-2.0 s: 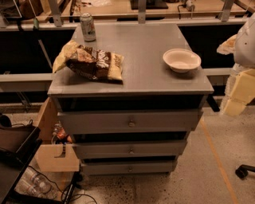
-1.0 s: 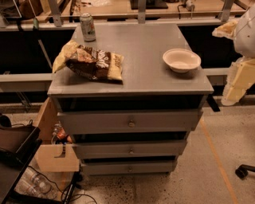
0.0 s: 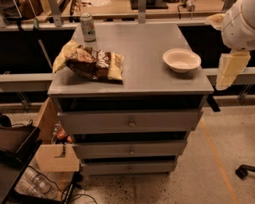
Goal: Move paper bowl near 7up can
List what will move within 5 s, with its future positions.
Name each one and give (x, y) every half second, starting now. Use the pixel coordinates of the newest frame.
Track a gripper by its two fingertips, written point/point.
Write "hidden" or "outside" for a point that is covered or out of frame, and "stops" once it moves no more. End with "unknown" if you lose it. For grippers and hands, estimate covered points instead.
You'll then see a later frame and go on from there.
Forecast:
white paper bowl: (182, 61) (182, 61) (182, 61) (182, 61) (182, 61) (182, 61) (182, 61) (182, 61) (182, 61) (178, 55) (176, 50)
robot gripper with yellow fingers: (205, 22)/(219, 88) (202, 23)/(212, 87) (194, 17)/(200, 79) (190, 18)/(196, 78) (192, 20)/(197, 78) (199, 17)/(201, 74) (200, 16)/(201, 73) (195, 22)/(193, 76) (189, 29)/(185, 75) (183, 41)/(181, 63) (180, 46)/(179, 58)

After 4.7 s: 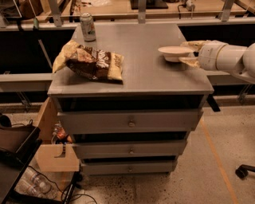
white paper bowl: (176, 54) (176, 48) (176, 41) (167, 38) (148, 39) (144, 39) (141, 39) (141, 39) (141, 39) (140, 23) (139, 4)
robot gripper with yellow fingers: (181, 45)/(179, 59) (180, 47)/(179, 57) (180, 49)/(178, 55) (171, 46)/(170, 52) (152, 51)/(151, 55) (149, 51)/(149, 55) (146, 50)/(146, 55) (146, 50)/(146, 55) (146, 50)/(146, 55) (147, 28)/(148, 33) (147, 4)/(150, 9)

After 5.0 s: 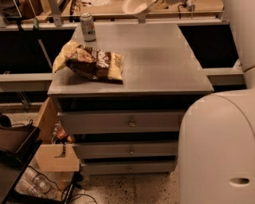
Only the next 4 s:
white paper bowl: (139, 4) (138, 3) (137, 9) (136, 19) (132, 31) (121, 35) (112, 36) (107, 35) (107, 35)
robot gripper with yellow fingers: (147, 4)/(150, 9) (147, 3)/(149, 8) (144, 9)/(147, 14) (141, 19)/(143, 24) (137, 31)/(139, 36) (127, 38)/(128, 43) (119, 42)/(120, 46) (114, 43)/(115, 48) (112, 43)/(114, 49)

